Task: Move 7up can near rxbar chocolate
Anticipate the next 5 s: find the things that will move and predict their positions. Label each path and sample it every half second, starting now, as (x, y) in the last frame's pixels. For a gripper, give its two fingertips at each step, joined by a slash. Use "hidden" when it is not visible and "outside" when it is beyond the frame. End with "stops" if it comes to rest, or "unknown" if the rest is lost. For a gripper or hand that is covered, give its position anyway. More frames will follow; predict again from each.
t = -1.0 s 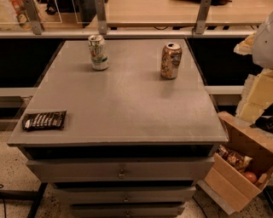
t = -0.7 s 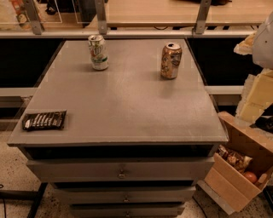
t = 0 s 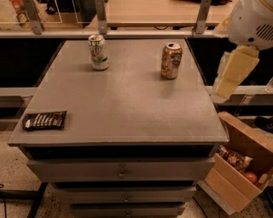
robot gripper: (218, 100)/(215, 33) (167, 94)/(171, 35) (129, 95)/(136, 42) (127, 91)/(135, 39) (127, 89)/(136, 37) (122, 80)/(134, 34) (111, 74)/(127, 36) (103, 73)/(119, 39) (97, 69)/(113, 37) (93, 63)/(107, 35) (86, 61)/(100, 34)

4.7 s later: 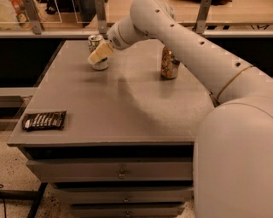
white and green 7up can: (99, 52) (99, 52) (96, 53) (91, 53) (87, 53) (78, 58) (74, 61) (64, 68) (55, 72) (54, 79) (55, 87)
robot gripper: (90, 61)/(105, 34) (84, 61)/(98, 34) (81, 59)/(93, 35) (80, 57)/(89, 36) (78, 55)/(84, 37) (70, 60)/(77, 40) (66, 64)/(72, 43) (56, 71)/(62, 49) (47, 75)/(54, 53) (46, 83)/(52, 60) (48, 92)/(53, 68)

